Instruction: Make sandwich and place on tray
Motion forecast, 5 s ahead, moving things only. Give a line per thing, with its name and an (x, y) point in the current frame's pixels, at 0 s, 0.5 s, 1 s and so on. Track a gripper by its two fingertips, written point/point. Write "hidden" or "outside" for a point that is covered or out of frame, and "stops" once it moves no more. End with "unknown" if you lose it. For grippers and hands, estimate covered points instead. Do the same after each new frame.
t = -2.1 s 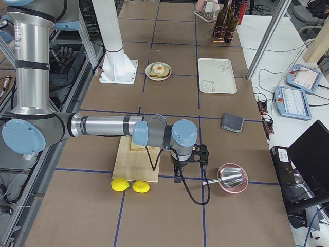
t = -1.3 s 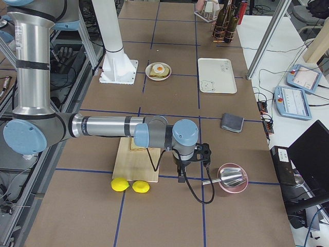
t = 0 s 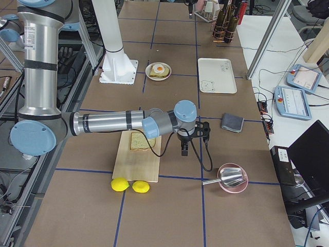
plain bread slice: (142, 140) (142, 140) (142, 140) (142, 140) (142, 140) (142, 140) (142, 140) (142, 140) (143, 138) (144, 134) (145, 131)
robot's left gripper: (190, 15)/(190, 18) (186, 23)/(187, 26) (184, 29)/(185, 31) stops
robot's right gripper: (185, 136)/(184, 153) (167, 141)/(166, 157) (153, 141)/(152, 156) (149, 139)/(148, 154) (145, 141)/(143, 154) (142, 143)/(142, 152) (142, 145)/(142, 148) (142, 145)/(142, 145) (144, 139)/(144, 140) (147, 132)/(147, 132) (158, 116)/(158, 117)

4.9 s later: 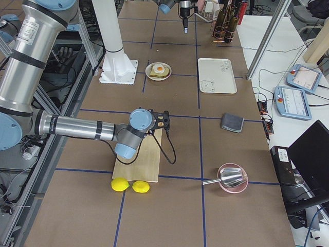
plain bread slice: (145, 131) hidden hidden (159, 73) stops
robot's left gripper: (184, 30)/(185, 33) (184, 31)/(185, 33) (184, 32)/(185, 35) (184, 32)/(186, 35) (184, 32)/(186, 35) (184, 32)/(186, 35) (184, 32)/(186, 35) (184, 33)/(185, 36) (178, 41)/(180, 43) (168, 50)/(169, 55) (161, 57)/(162, 59)
robot's right gripper: (154, 122)/(154, 123) (174, 92)/(174, 93) (178, 64)/(178, 65) (165, 60)/(165, 60) (160, 63)/(160, 63) (158, 65)/(158, 66) (159, 66)/(158, 68) (165, 63)/(163, 74) (170, 67)/(168, 79) (172, 73)/(171, 83) (175, 80)/(175, 90)

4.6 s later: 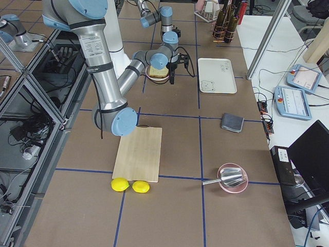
robot's left gripper: (166, 52)/(168, 56) (160, 57)/(161, 60) (157, 60)/(158, 62) (156, 62)/(156, 64) stops
robot's right gripper: (172, 74)/(172, 84) (175, 80)/(176, 91) (176, 82)/(177, 93) stops

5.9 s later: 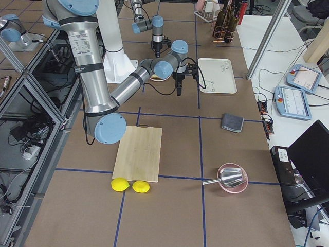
plain bread slice: (159, 71) (172, 65) (185, 59) (203, 60) (213, 65) (217, 69) (220, 72) stops
round white plate: (158, 72) (170, 66) (182, 61) (200, 62) (210, 67) (214, 71) (216, 74) stops
toast with fried egg: (159, 71) (171, 66) (183, 61) (200, 63) (210, 67) (214, 71) (216, 74) stops
robot's left gripper: (157, 63)/(157, 64) (164, 58)/(164, 58) (174, 52)/(175, 53) (191, 56)/(191, 56) (203, 63)/(203, 63) (205, 66)/(205, 66) (199, 62)/(205, 62) (191, 49)/(197, 51) (194, 31)/(197, 36) (199, 13)/(199, 19) outside/(194, 4)
robot's right gripper: (178, 84)/(178, 95) (179, 94)/(181, 105) (181, 109)/(184, 121) (186, 129)/(190, 143) (186, 138)/(189, 154) (186, 141)/(189, 157) (186, 142)/(189, 159) (180, 149)/(180, 167) (173, 155)/(172, 173) (176, 153)/(174, 171) (177, 151)/(175, 169)

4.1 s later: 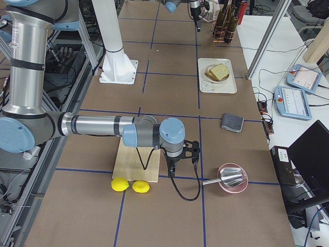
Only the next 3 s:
robot's left gripper: (195, 26)/(198, 31) (199, 7)/(199, 14) outside/(191, 2) outside outside stops

